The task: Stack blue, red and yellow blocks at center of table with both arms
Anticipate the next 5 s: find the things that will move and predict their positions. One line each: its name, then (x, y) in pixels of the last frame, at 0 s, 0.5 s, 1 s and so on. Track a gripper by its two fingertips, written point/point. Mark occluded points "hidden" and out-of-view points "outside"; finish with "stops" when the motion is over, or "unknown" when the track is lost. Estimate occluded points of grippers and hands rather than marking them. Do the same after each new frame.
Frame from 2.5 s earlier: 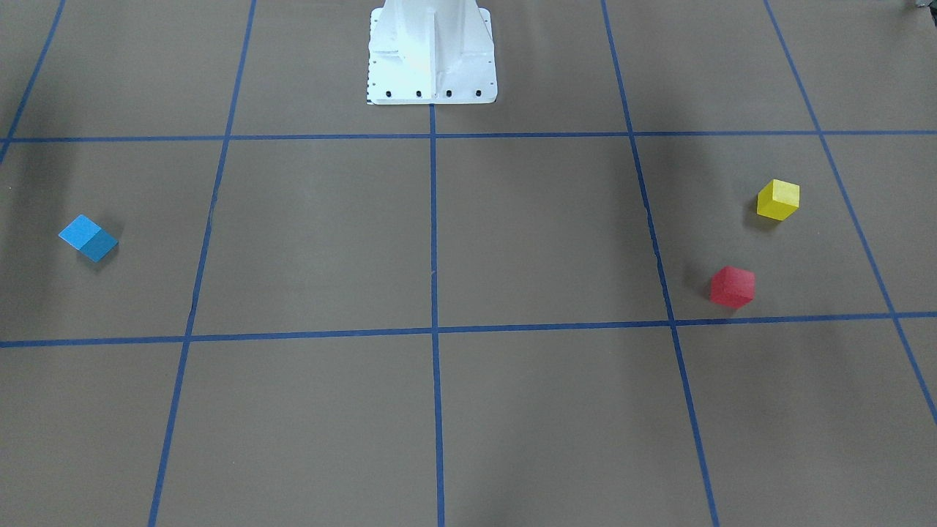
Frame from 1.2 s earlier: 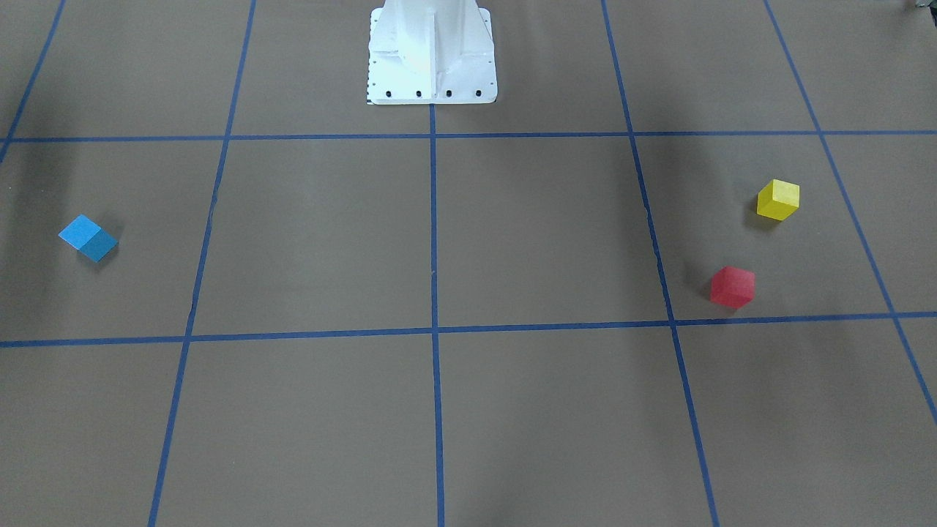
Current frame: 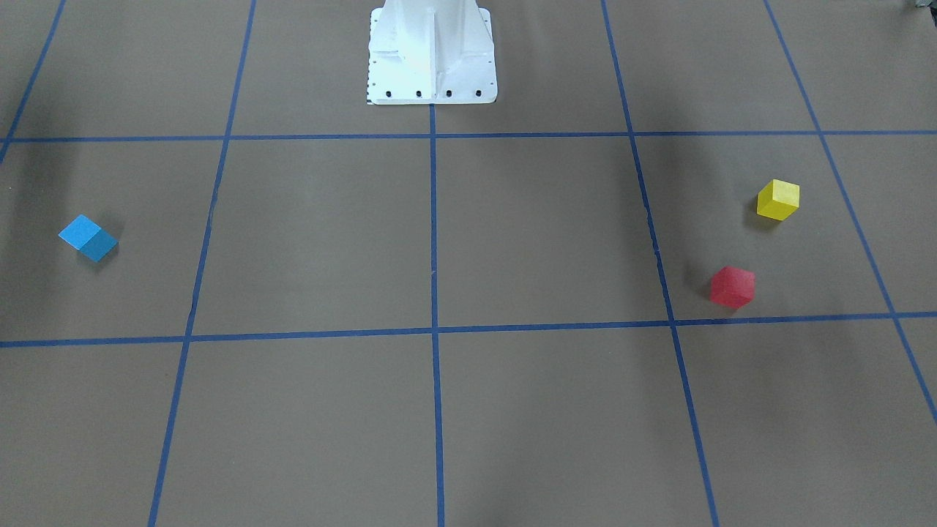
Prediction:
blue block: (88, 237) (88, 237) (88, 237) (88, 237) (88, 237) (88, 237) (88, 237) (87, 240) (151, 242) (221, 244) (337, 243)
robot's right gripper: outside outside (49, 212)/outside (82, 217)/(32, 210) (93, 220)/(42, 211) (106, 233)/(58, 223) (118, 242)/(75, 229) (112, 246)/(83, 237) (125, 242)/(100, 236) (240, 247)/(212, 245) (374, 239)/(344, 239)

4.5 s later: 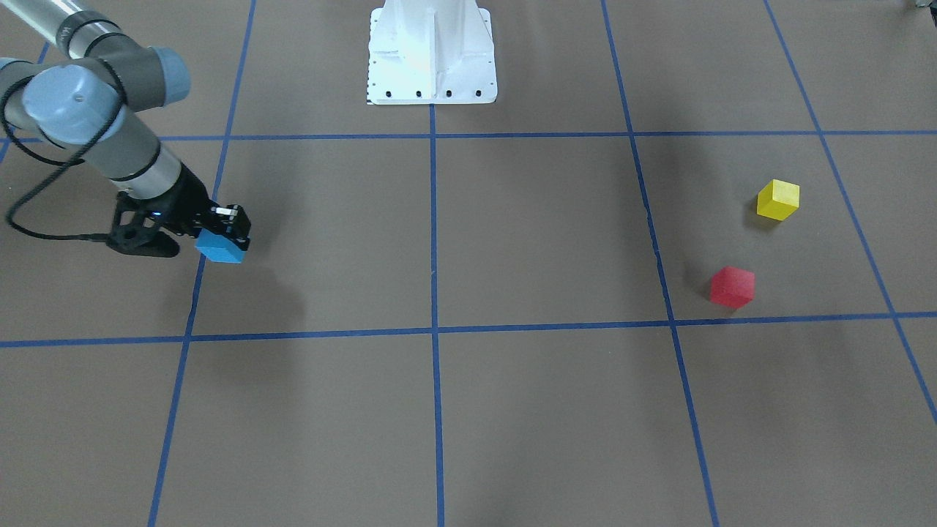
blue block: (221, 244) (337, 243) (414, 243) (421, 247) (427, 251) (431, 253) stops
robot's left gripper: outside outside outside outside outside outside outside outside outside (909, 227)/(855, 219) (814, 243)/(763, 229)
robot's right gripper: (240, 247)/(212, 245) (374, 239)/(344, 239) (432, 248)/(403, 249) (435, 256)/(407, 257) (440, 256)/(412, 257) (443, 256)/(415, 257) (448, 255)/(419, 257) (453, 254)/(414, 255) (454, 247)/(404, 249) (414, 226)/(359, 228) (352, 223)/(297, 224)

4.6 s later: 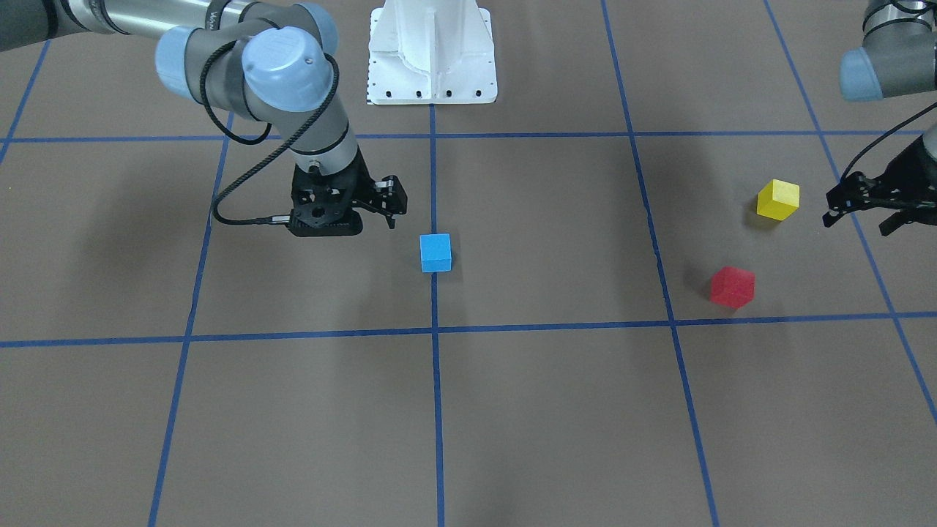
red block: (732, 287) (732, 287) (732, 287) (732, 287) (732, 287) (732, 287) (704, 277) (653, 260) (602, 242) (520, 239) (447, 240)
robot's left gripper: (882, 232)/(829, 223) (795, 251)/(745, 234) (764, 282)/(714, 265) (759, 287)/(711, 271) (755, 295)/(707, 280) (753, 298)/(709, 284) (746, 294)/(719, 286) (743, 279)/(712, 273) (641, 245)/(608, 242) (503, 233)/(470, 232) (459, 244)/(427, 245)
robot's right gripper: (391, 225)/(336, 226) (347, 223)/(291, 225) (334, 227)/(279, 228) (333, 227)/(277, 228) (331, 230)/(276, 230) (328, 231)/(273, 231) (327, 231)/(272, 232) (323, 233)/(267, 233) (264, 246)/(207, 247) (143, 251)/(81, 254) (99, 247)/(35, 249)

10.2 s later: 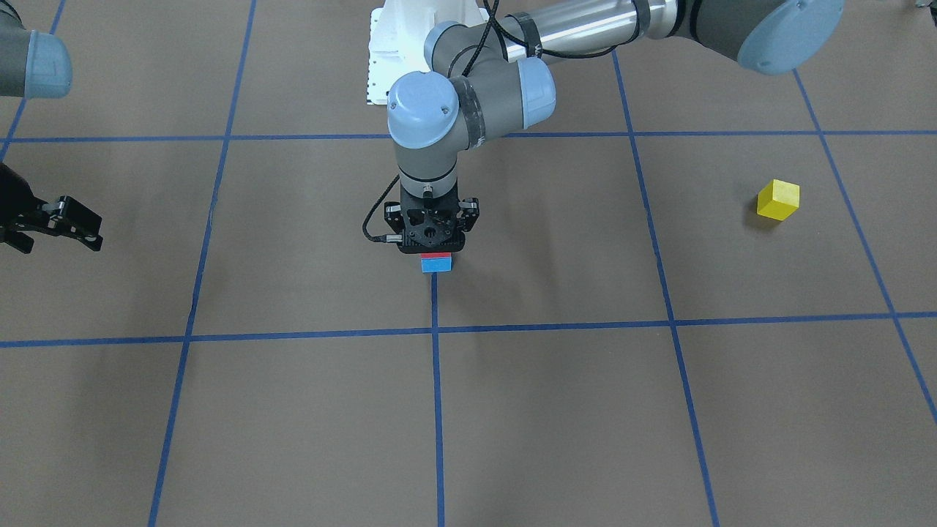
robot's left gripper: (449, 242)/(419, 243) (449, 242)/(419, 243) (455, 241)/(413, 242) (457, 226)/(402, 226) (578, 200)/(524, 196) (704, 186)/(657, 177) (774, 191)/(724, 181) (817, 206)/(766, 195) (819, 212)/(768, 202) (810, 210)/(762, 200) (806, 216)/(759, 205)

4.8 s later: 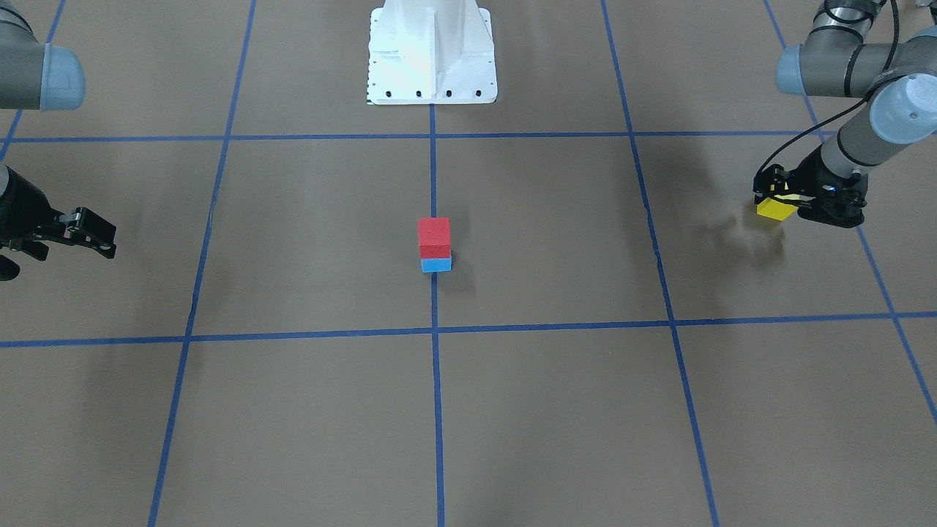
yellow block: (777, 199) (777, 199) (777, 199) (777, 199) (726, 202) (674, 205) (622, 208) (480, 213) (446, 218) (435, 220) (435, 221)
robot's left gripper: (806, 212)/(759, 202) (806, 222)/(761, 209) (805, 222)/(759, 209) (805, 213)/(761, 202) (794, 212)/(763, 204) (759, 213)/(732, 208) (638, 216)/(607, 212) (487, 229)/(454, 228) (450, 229)/(417, 230) stops

